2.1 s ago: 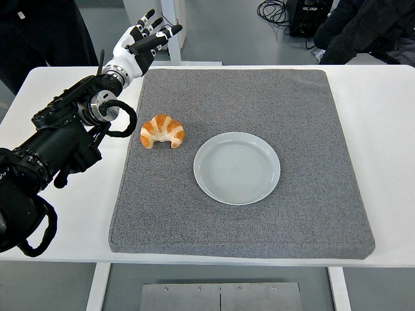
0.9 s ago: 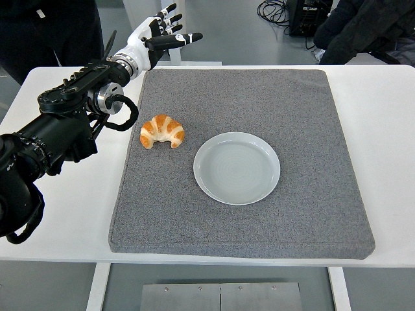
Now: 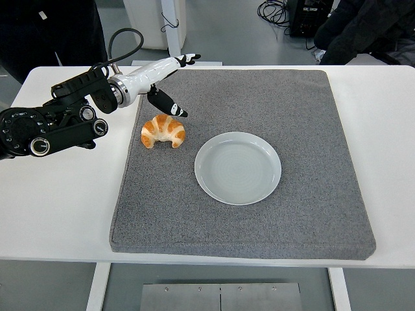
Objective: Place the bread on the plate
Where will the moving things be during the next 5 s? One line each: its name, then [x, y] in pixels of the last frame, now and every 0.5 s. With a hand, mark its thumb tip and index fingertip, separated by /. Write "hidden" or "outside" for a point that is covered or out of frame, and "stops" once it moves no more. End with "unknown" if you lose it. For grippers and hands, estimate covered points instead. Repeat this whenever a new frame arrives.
croissant bread: [162, 130] [162, 130] [162, 130] [162, 130] [162, 130] [162, 131] [164, 126] [169, 94] [172, 55] [190, 35] [219, 23]
white and black robot hand: [187, 115]/[200, 56] [161, 130]/[186, 76] [162, 142]/[191, 92] [164, 146]/[191, 97] [165, 148]/[191, 100] [167, 143]/[185, 112] [169, 135]/[183, 117] [175, 105]/[189, 85] [178, 68]/[194, 46] [197, 49]/[213, 25] [226, 37]/[244, 13]

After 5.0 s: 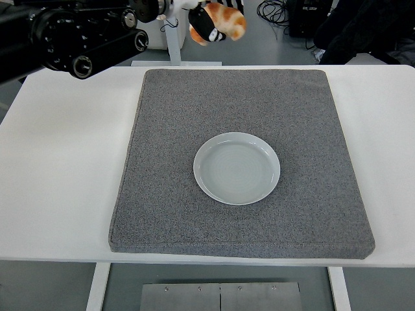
croissant bread: [218, 23] [256, 35] [265, 50] [266, 103] [258, 136] [250, 154] [244, 163] stops
white and black robot hand: [224, 37]/[243, 12] [262, 50]/[282, 25] [269, 65]/[292, 43] [268, 114]/[293, 100] [259, 144]/[284, 134] [250, 162]/[273, 154] [244, 170]/[267, 163] [241, 172]/[275, 162] [239, 174]/[292, 150] [266, 151]/[322, 113] [292, 110]/[329, 53]

